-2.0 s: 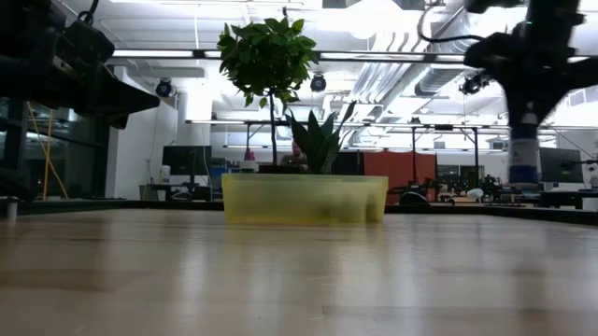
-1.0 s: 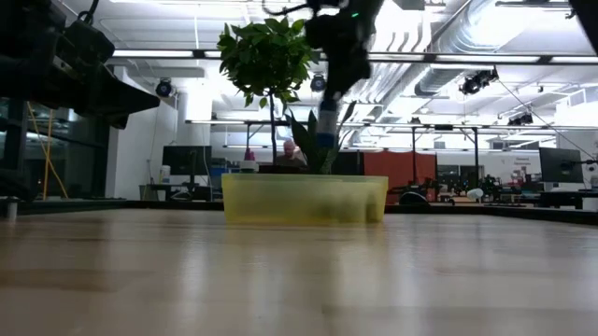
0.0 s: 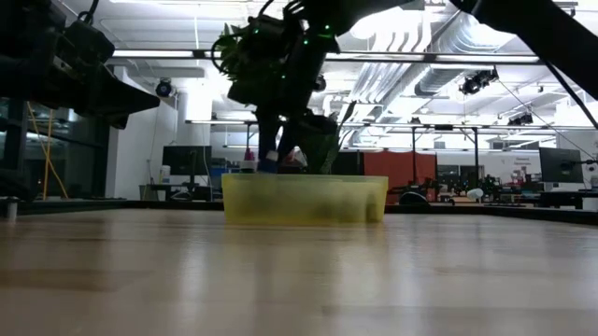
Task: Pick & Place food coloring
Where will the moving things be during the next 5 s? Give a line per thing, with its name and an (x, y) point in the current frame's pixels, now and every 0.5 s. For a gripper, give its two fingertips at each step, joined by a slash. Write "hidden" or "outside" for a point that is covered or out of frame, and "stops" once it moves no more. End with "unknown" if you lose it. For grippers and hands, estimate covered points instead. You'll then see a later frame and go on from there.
blue food coloring bottle: (266, 175) (255, 181) (266, 182) (279, 183) (285, 185) stops
robot's right gripper: (266, 161)/(277, 164) (256, 169)/(267, 172) (266, 174)/(276, 175) (280, 168)/(290, 168) (284, 170)/(293, 171) (281, 168)/(292, 169) (282, 160)/(292, 160) (290, 150)/(301, 150) (327, 121)/(334, 121) (415, 66)/(413, 71) outside

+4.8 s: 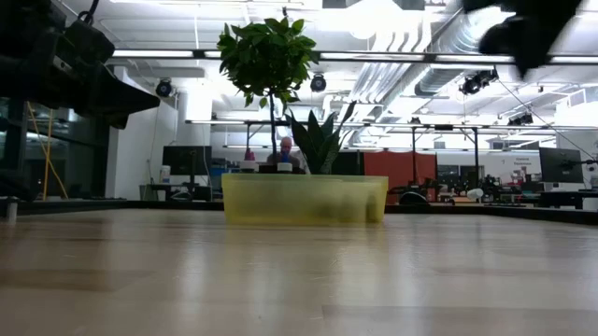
robot's right gripper: (538, 70)/(523, 81) outside outside outside outside outside outside outside outside outside outside

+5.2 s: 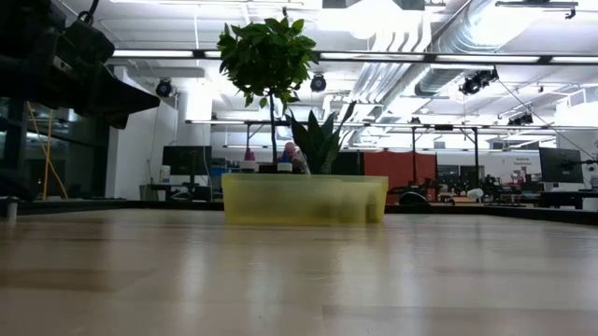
black food coloring bottle: hidden (574, 4) (459, 17) (369, 54) (292, 95) (278, 150) (277, 176) (274, 180) stops
robot's right gripper: outside outside outside outside (286, 68)/(289, 72) (282, 141)/(288, 144) (272, 166)/(279, 167) (271, 169)/(280, 171) (273, 151)/(287, 155) (286, 68)/(293, 82) (328, 25)/(326, 48)

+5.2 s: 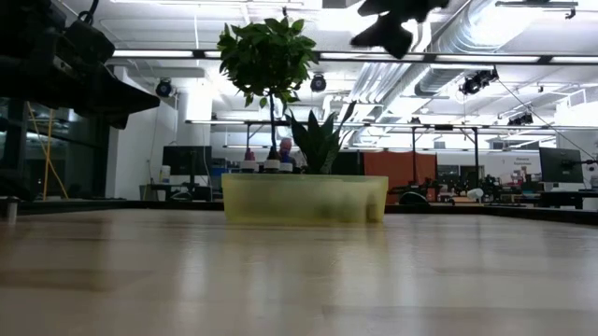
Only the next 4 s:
robot's right gripper: (357, 16)/(351, 43) (418, 12)/(415, 17) (454, 33)/(454, 33) (456, 48)/(456, 48) (457, 86)/(457, 86) (472, 101)/(472, 101) (477, 98)/(477, 98) (470, 103)/(470, 103) (470, 102)/(470, 102)

